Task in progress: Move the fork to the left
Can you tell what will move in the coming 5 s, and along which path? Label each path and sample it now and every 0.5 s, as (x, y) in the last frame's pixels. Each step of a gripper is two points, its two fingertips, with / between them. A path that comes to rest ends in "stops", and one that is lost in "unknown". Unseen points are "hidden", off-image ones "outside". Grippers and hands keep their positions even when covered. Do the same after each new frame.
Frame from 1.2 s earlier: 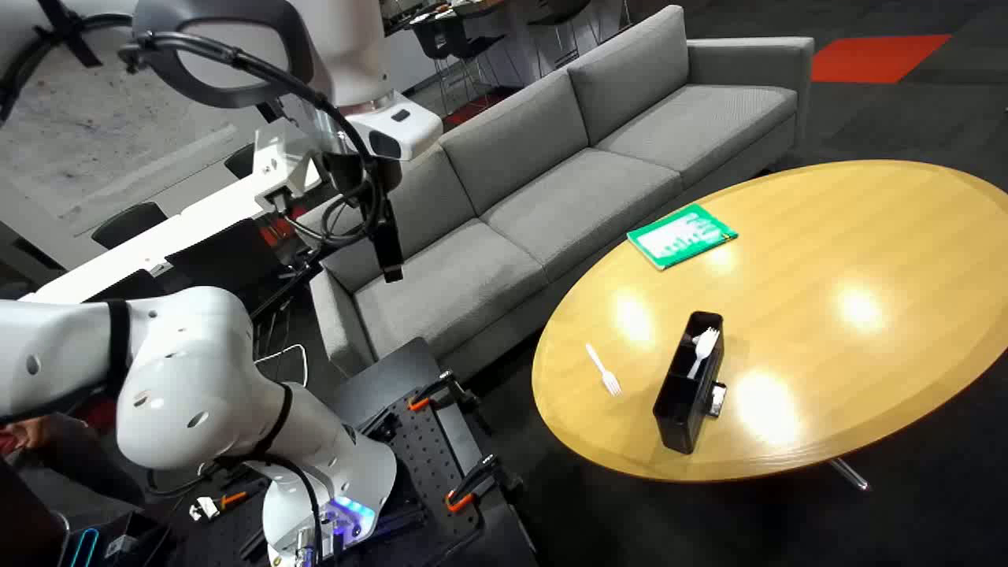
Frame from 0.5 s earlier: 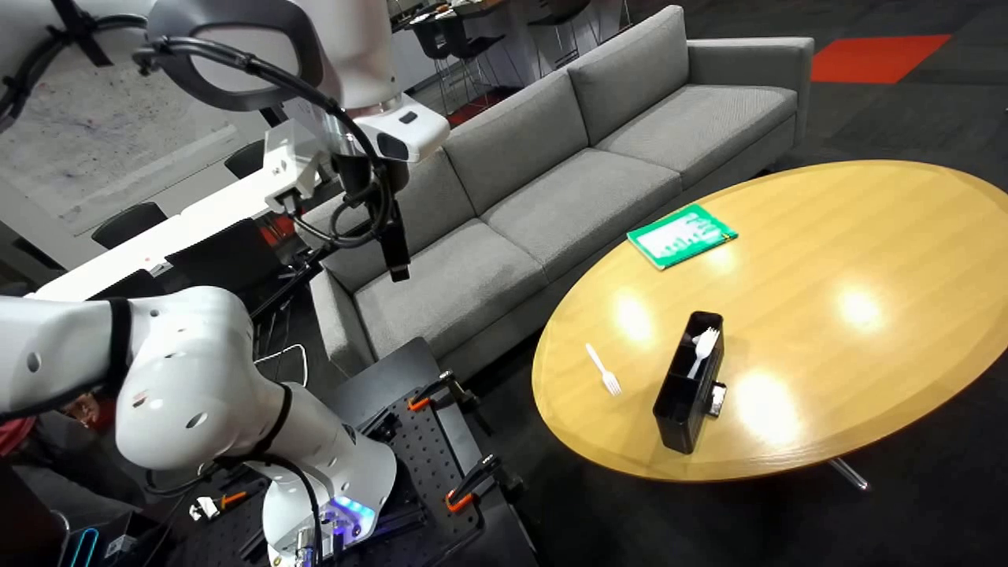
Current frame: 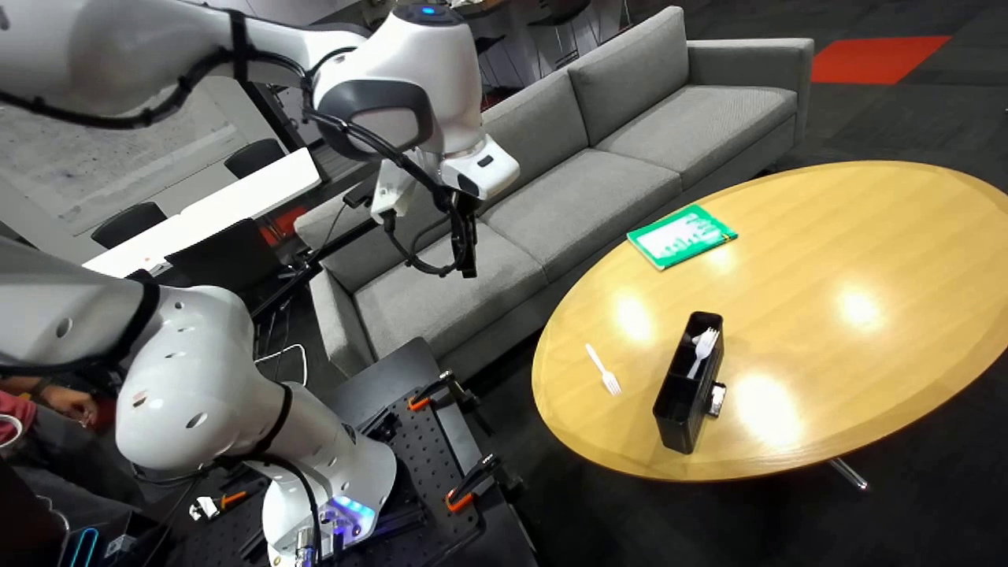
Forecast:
white plastic fork: (603, 370) (603, 370) (603, 370) (603, 370) (603, 370) (603, 370) (603, 370) (603, 370) (604, 370) (607, 354) (614, 308)
gripper: (473, 274)/(471, 236) (505, 308)/(516, 273) (507, 307)/(519, 271) (542, 318)/(563, 286) (569, 358)/(599, 332) (576, 371)/(608, 349) (580, 379)/(613, 359) (586, 382)/(615, 364) (599, 379)/(609, 373) (606, 367)/(610, 364) (613, 311)/(617, 307)

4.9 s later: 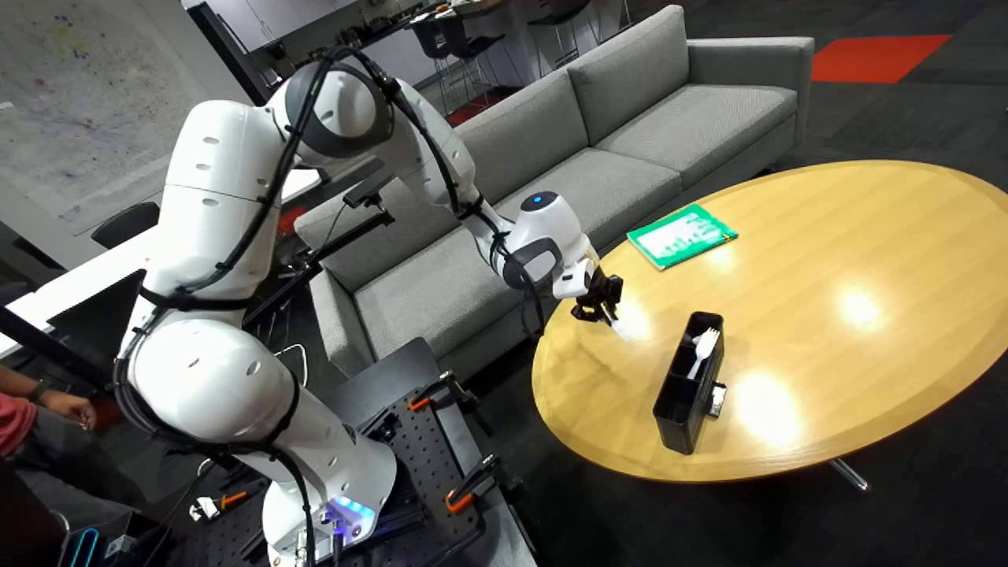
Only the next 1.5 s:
white plastic fork: (611, 320) (620, 280) (616, 283) (608, 299)
gripper: (611, 325)/(615, 321) (620, 283)/(623, 279) (614, 286)/(615, 283) (607, 302)/(608, 297)

